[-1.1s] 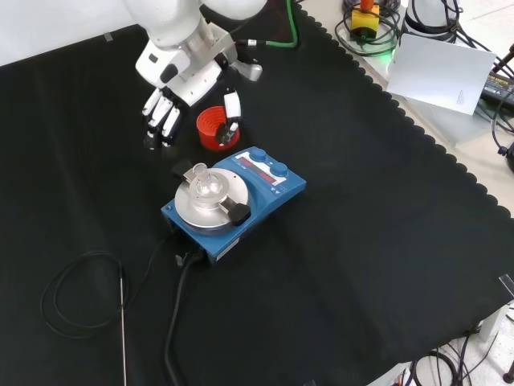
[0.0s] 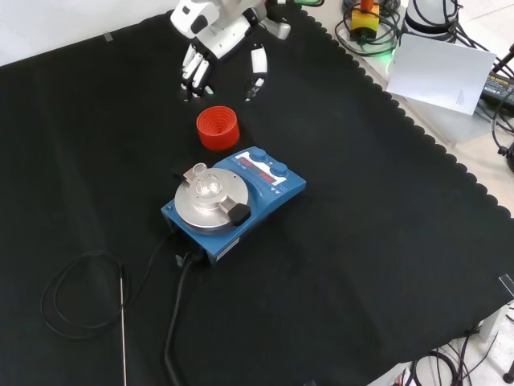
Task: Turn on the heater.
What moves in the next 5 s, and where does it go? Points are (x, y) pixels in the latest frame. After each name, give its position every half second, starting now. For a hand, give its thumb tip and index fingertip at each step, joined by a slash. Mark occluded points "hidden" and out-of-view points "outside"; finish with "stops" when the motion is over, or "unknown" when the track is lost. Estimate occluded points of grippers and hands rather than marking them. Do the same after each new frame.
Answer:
white five-fingered robot hand: (248, 98)/(195, 98) (258, 91)/(209, 95) (267, 93)/(225, 101) (277, 97)/(242, 110) (285, 103)/(257, 121) (289, 108)/(265, 130) (293, 112)/(272, 137) (297, 117)/(275, 143) (300, 122)/(278, 148) (299, 126)/(278, 152) (297, 130)/(276, 157)

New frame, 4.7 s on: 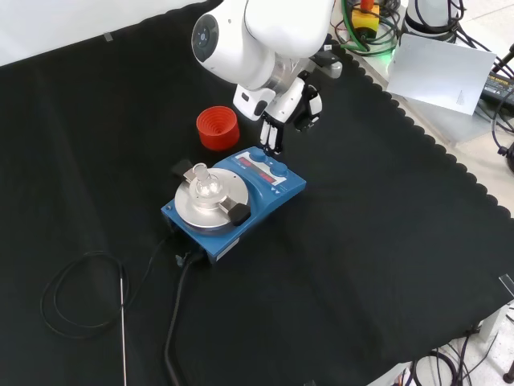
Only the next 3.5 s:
white five-fingered robot hand: (299, 127)/(277, 154) (296, 132)/(275, 159) (293, 133)/(272, 161) (295, 136)/(276, 165) stops

